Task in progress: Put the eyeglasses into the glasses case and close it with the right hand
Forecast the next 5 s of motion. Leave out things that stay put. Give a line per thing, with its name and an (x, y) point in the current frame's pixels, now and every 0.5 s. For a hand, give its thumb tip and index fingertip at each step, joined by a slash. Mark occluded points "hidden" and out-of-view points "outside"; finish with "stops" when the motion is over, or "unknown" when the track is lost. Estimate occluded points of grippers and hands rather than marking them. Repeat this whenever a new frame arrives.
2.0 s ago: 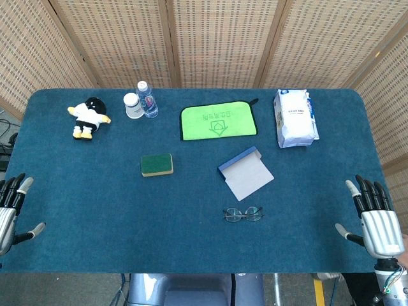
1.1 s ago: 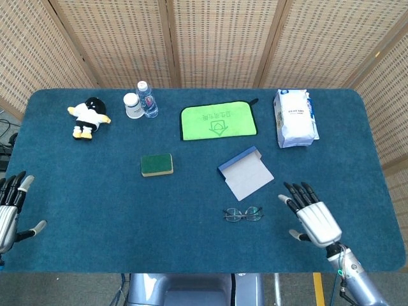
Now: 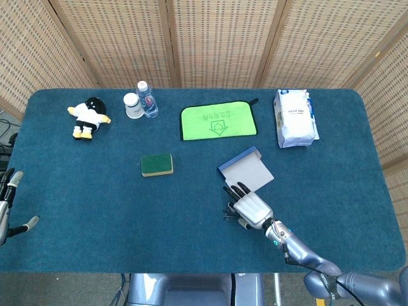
thin-framed eyeglasses: (244, 214) (243, 214) (238, 194) (248, 167) (249, 163) (253, 165) (254, 167) (250, 170) (246, 170) (241, 168) (242, 167)
right robot hand: (239, 220)/(229, 207) (241, 217)/(235, 210) (238, 200)/(231, 192) (245, 169)/(238, 163) (244, 166)/(238, 161) (249, 167)/(243, 161) (250, 169)/(244, 163) (247, 172)/(240, 166) (242, 173)/(235, 167) (238, 171)/(231, 164) (232, 168)/(221, 149)

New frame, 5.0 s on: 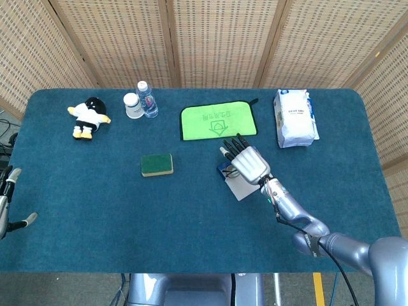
thin-framed eyeglasses: (242, 167) (242, 167) (243, 168) (252, 173) (258, 178) (259, 178) (259, 178) (259, 178) (259, 178) (259, 176) (258, 174)
blue glasses case with grey lining: (246, 173) (246, 173) (247, 175) (253, 181) (257, 187) (257, 187) (257, 187) (257, 187) (257, 187) (257, 184) (257, 179)
left robot hand: (36, 214)/(20, 169) (36, 213)/(20, 168) (37, 212)/(22, 167) (40, 213)/(25, 168) (44, 214)/(31, 169) (47, 215)/(35, 171) stops
right robot hand: (232, 168)/(221, 149) (230, 164)/(221, 144) (235, 166)/(227, 150) (256, 169)/(247, 152) (262, 180)/(249, 154) (259, 206)/(241, 179) (256, 206)/(242, 190) (254, 205)/(243, 194) (254, 205)/(243, 194) (255, 203)/(244, 192) (256, 195)/(247, 184)

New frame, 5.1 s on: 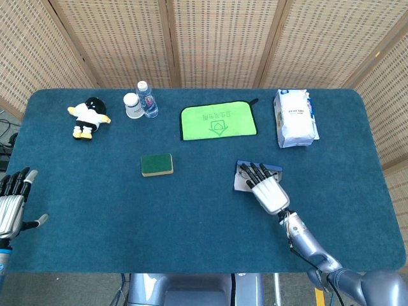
thin-framed eyeglasses: (258, 174) (259, 174) (258, 183) (261, 201) (262, 205) hidden hidden hidden hidden hidden hidden
blue glasses case with grey lining: (258, 178) (258, 179) (259, 186) (263, 202) (263, 205) (261, 203) stops
right robot hand: (256, 194)/(247, 182) (257, 197)/(251, 183) (261, 201)/(254, 189) (266, 215)/(260, 206) (262, 213)/(257, 205) (259, 210)/(252, 201) (257, 208)/(245, 193) (258, 206)/(237, 185) (259, 208)/(243, 196) (256, 208)/(244, 196) (259, 210)/(243, 195)

